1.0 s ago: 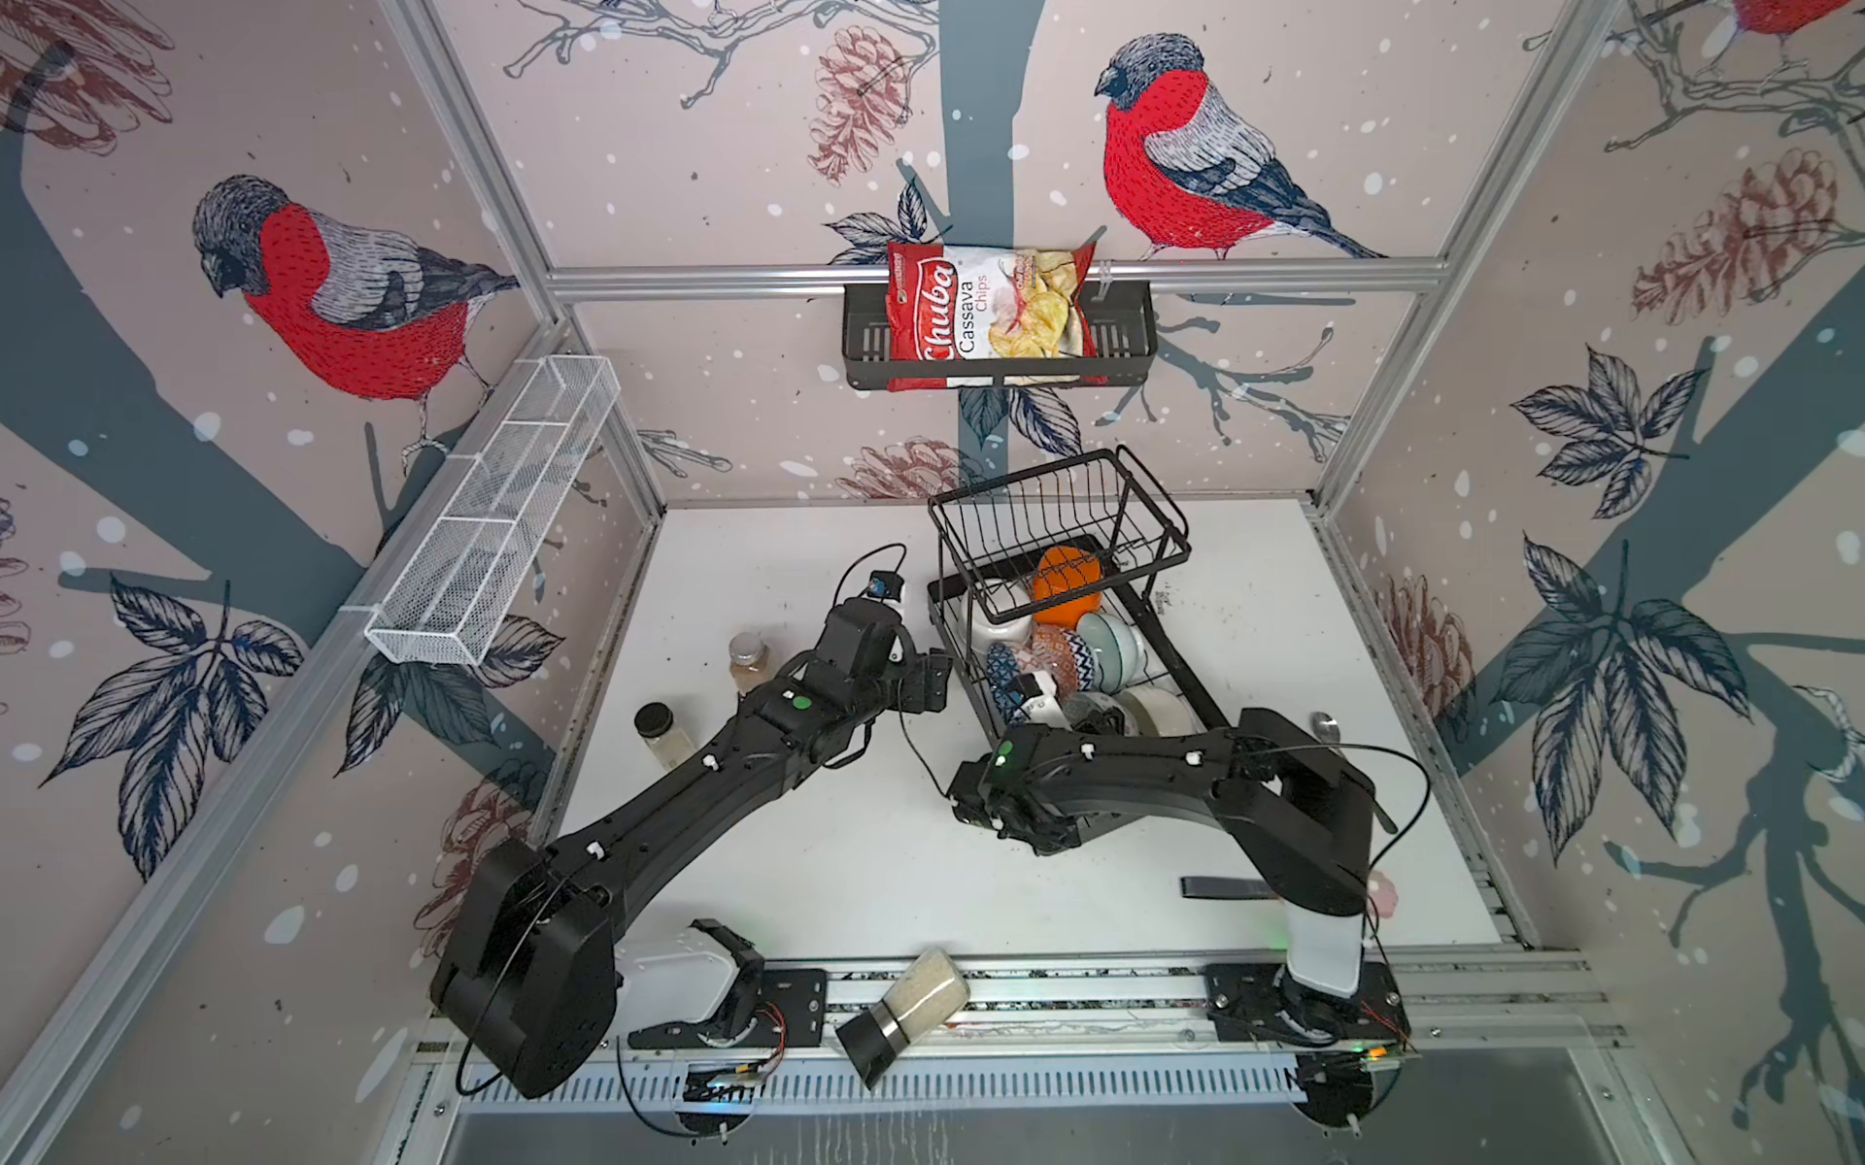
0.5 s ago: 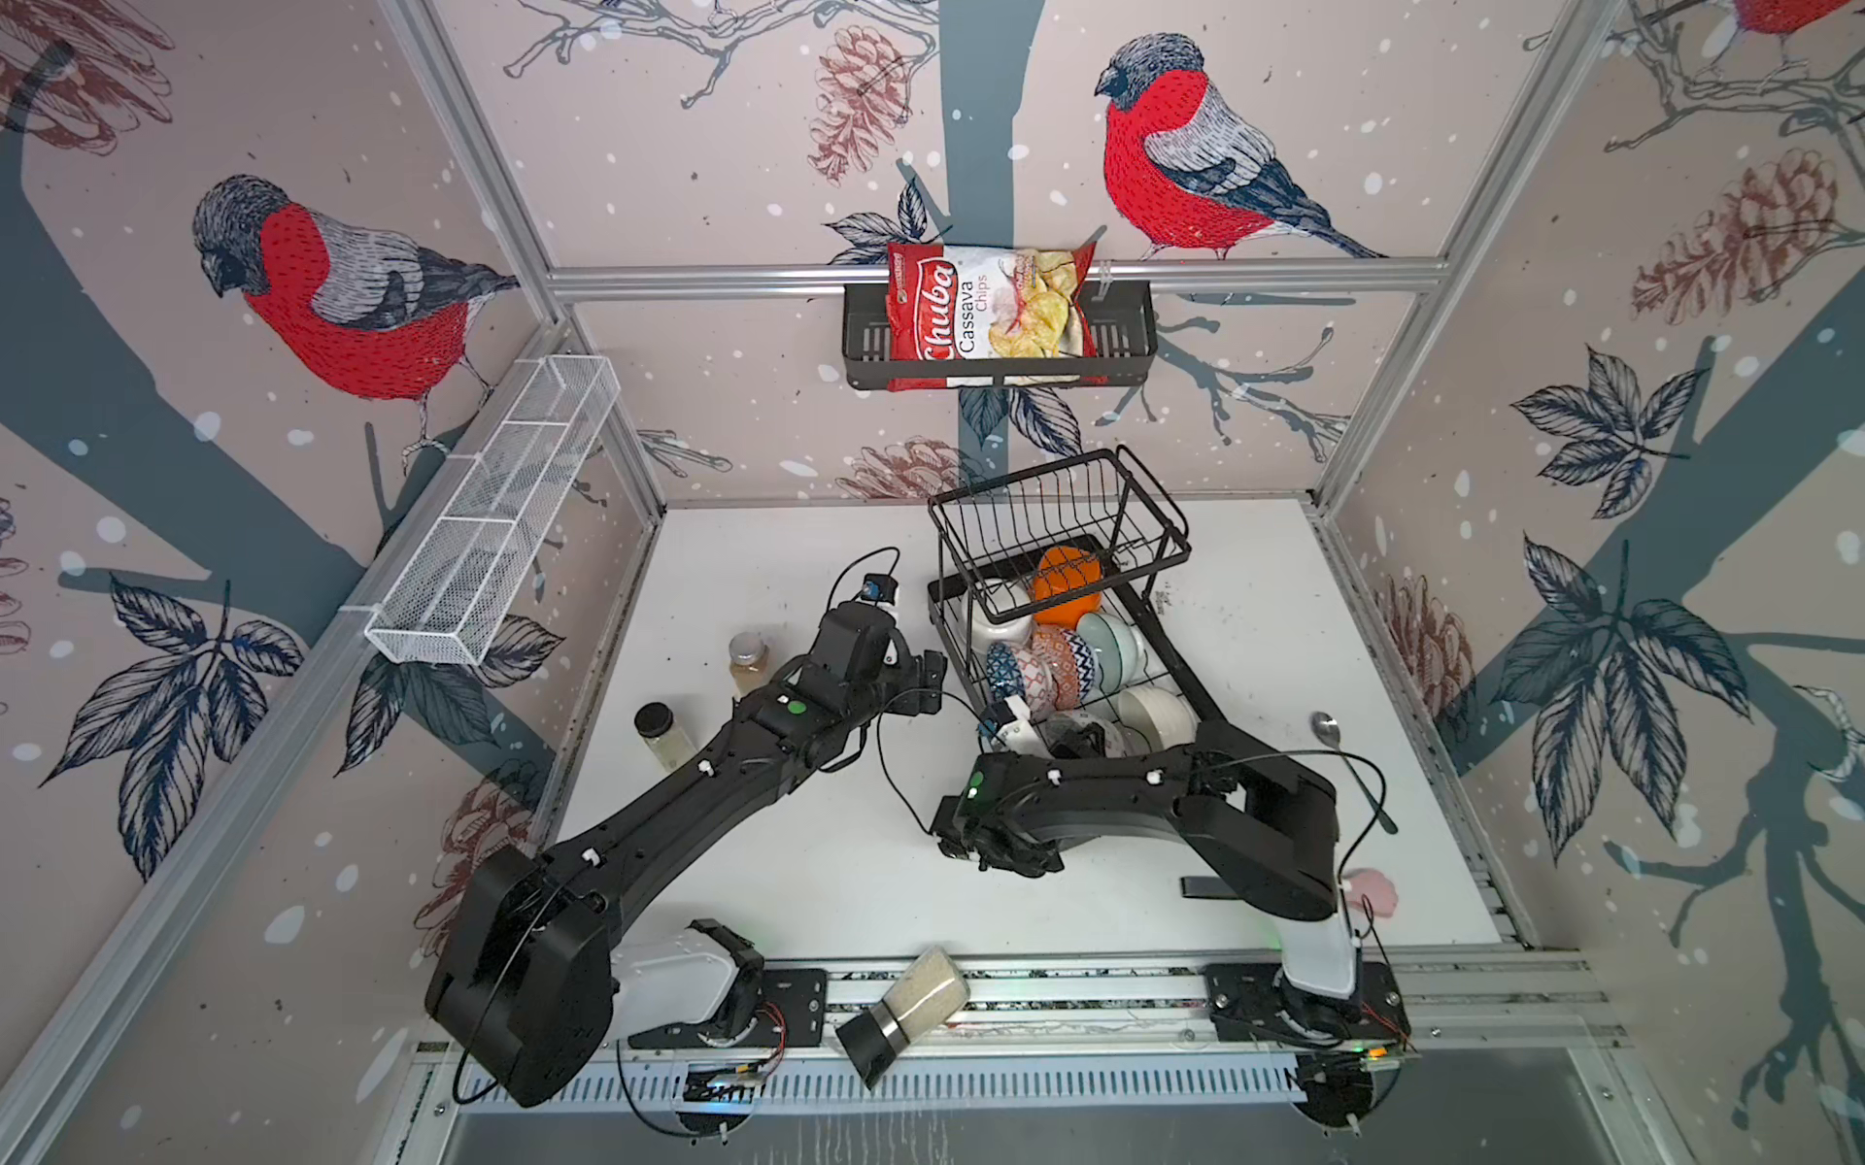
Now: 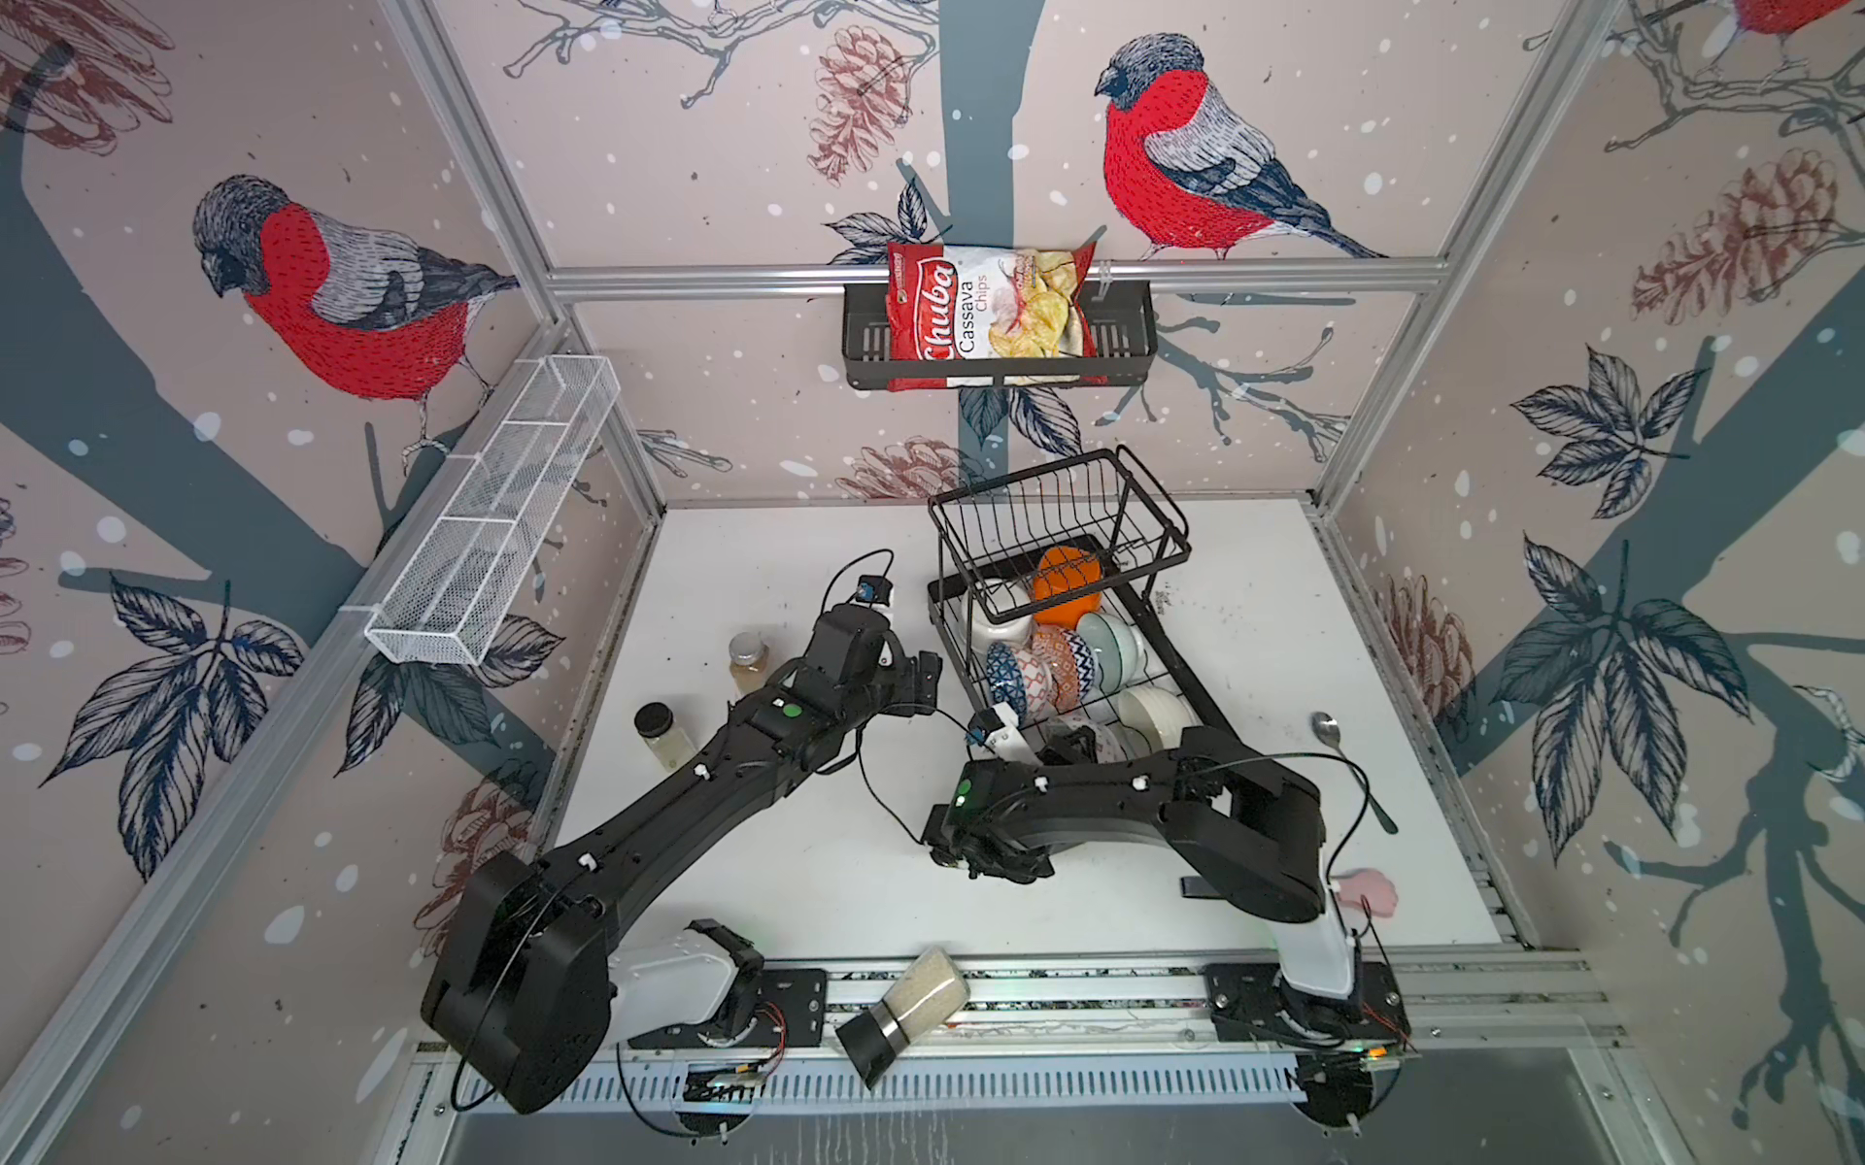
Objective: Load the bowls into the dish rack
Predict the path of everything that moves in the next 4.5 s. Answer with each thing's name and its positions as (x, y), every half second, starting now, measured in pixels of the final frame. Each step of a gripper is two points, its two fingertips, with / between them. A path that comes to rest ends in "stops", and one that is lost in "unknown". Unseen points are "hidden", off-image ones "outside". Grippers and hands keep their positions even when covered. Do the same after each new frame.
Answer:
robot's left gripper: (877, 656)/(939, 664) (874, 655)/(938, 662) (867, 650)/(931, 655) (834, 643)/(902, 638) (735, 660)/(808, 634) (650, 709)/(721, 662) (710, 695)/(783, 672) (722, 679)/(796, 666) (734, 662)/(805, 655) (725, 654)/(796, 648)
robot's right gripper: (1084, 738)/(1088, 734) (1076, 746)/(1097, 727) (1064, 733)/(1105, 704) (1085, 682)/(1163, 663) (1211, 617)/(1297, 639) (1310, 624)/(1389, 665) (1323, 651)/(1395, 696) (1297, 659)/(1367, 700) (1261, 652)/(1333, 680) (1262, 645)/(1335, 673)

